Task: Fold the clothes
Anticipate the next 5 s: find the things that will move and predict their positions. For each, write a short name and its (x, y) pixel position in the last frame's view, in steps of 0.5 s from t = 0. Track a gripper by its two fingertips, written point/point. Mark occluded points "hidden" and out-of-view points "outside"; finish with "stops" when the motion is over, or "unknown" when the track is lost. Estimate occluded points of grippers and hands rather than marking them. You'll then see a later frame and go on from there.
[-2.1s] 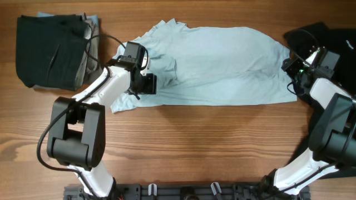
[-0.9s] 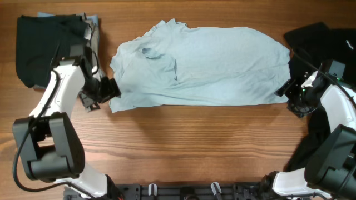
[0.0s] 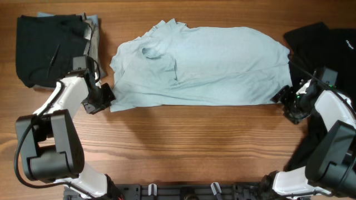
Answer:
light blue t-shirt: (201, 68) (201, 68) (201, 68) (201, 71) (201, 72) (201, 72) (196, 80) (191, 89) (189, 93) stops
robot's left gripper: (108, 105)/(108, 105) (107, 106)/(107, 106) (107, 108)/(107, 108) (97, 108)/(110, 99) (110, 110)/(118, 105) (114, 105)/(114, 105) (90, 106)/(90, 106) (86, 119)/(91, 115) (78, 103)/(90, 93) (117, 47)/(133, 46) (126, 45)/(139, 45)
robot's right gripper: (271, 100)/(283, 114) (282, 93)/(291, 104) (283, 108)/(283, 108) (290, 111)/(290, 111) (292, 108)/(292, 108) (292, 108)/(292, 108) (286, 123)/(286, 124) (284, 128)/(292, 136) (292, 88)/(302, 98) (276, 68)/(285, 76) (271, 69)/(282, 77)

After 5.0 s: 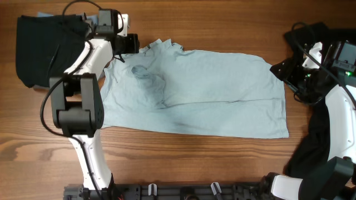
robot's left gripper: (126, 45)/(139, 45) (131, 51)/(135, 51) (132, 39)/(132, 39) (129, 50)/(135, 49) (136, 48)/(136, 48) (134, 42)/(134, 42) (129, 51)/(137, 50) (133, 46)/(133, 46) (129, 41)/(130, 41) (132, 47)/(137, 46) (133, 51)/(134, 51)

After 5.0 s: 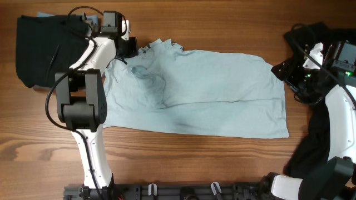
robot's left gripper: (133, 51)/(134, 51) (133, 45)/(133, 45) (128, 38)/(128, 38) (116, 49)/(132, 47) (141, 26)/(152, 26) (151, 38)/(163, 39) (158, 38)/(158, 38) (158, 31)/(158, 31) (152, 24)/(163, 22) (154, 37)/(164, 36) (159, 38)/(162, 38)

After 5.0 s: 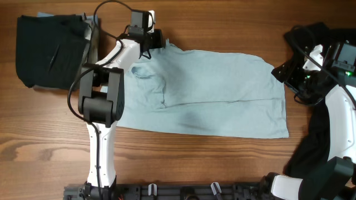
robot's left gripper: (159, 38)/(162, 38) (163, 38)/(163, 38) (156, 24)/(156, 24) (153, 30)/(166, 32) (154, 36)/(165, 38) (160, 37)/(160, 37) (156, 25)/(156, 25) (153, 13)/(153, 13) (146, 21)/(146, 21) (137, 40)/(139, 40) (132, 25)/(146, 28)

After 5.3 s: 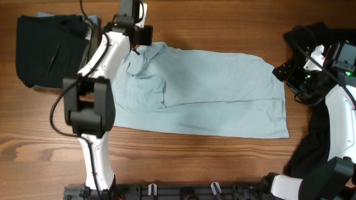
robot's left gripper: (137, 34)/(150, 36) (144, 45)/(152, 46) (151, 42)/(151, 42) (165, 50)/(165, 50) (157, 67)/(168, 68) (137, 69)/(149, 69) (140, 69)/(140, 69) (131, 33)/(132, 33) (131, 35)/(131, 35) stops
robot's right gripper: (273, 71)/(287, 82) (273, 72)/(287, 82) (274, 71)/(287, 81) (275, 67)/(289, 77) (275, 66)/(289, 76) (276, 66)/(289, 76) (276, 63)/(291, 73) (294, 47)/(311, 57) (281, 60)/(292, 67) (271, 60)/(278, 65) (269, 63)/(269, 63)

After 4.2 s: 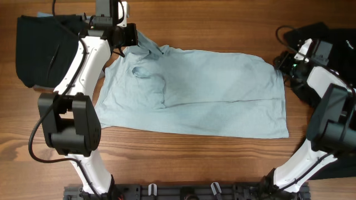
robot's right gripper: (274, 60)/(286, 68) (270, 64)/(271, 65) (275, 57)/(275, 57) (276, 52)/(292, 61) (269, 61)/(280, 65) (267, 62)/(275, 66) (268, 67)/(268, 67) (260, 76)/(261, 76) (267, 58)/(276, 61) (262, 70)/(269, 73) (266, 68)/(266, 68)

